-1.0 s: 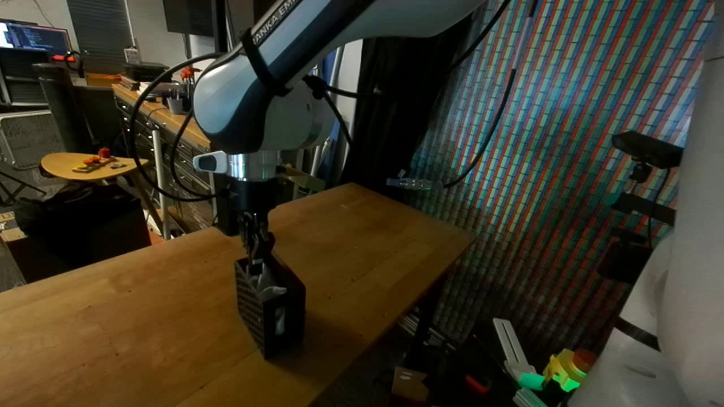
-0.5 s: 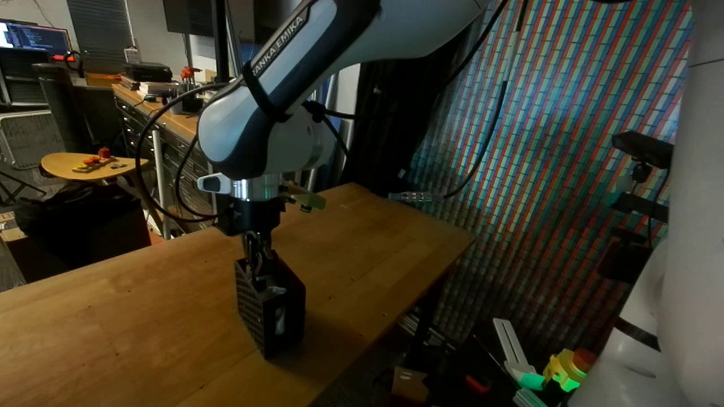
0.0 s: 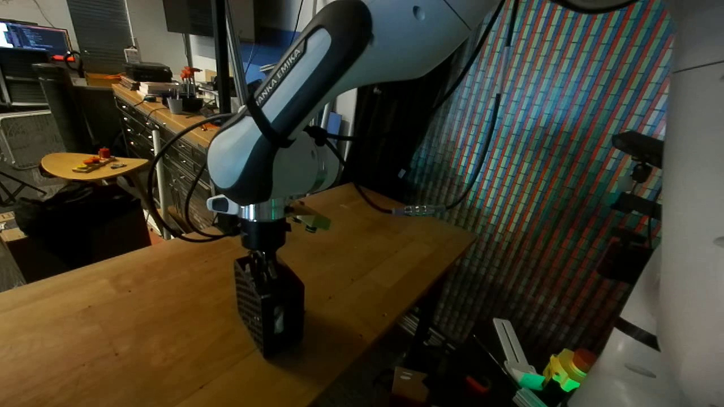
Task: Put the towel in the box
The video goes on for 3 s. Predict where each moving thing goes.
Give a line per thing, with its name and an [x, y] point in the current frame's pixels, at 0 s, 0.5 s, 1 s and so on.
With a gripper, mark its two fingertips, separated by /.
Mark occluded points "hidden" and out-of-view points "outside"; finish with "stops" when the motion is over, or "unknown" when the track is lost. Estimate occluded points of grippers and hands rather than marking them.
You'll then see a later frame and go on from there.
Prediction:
grey towel: [271, 311] [264, 317] [260, 316] [257, 313] [256, 306] stops
gripper: [265, 306]/[265, 307] [258, 325]/[259, 326] [253, 331]/[253, 332] [251, 327]/[251, 328] [268, 270]/[268, 271] [288, 225]/[287, 226] [264, 236]/[262, 237]

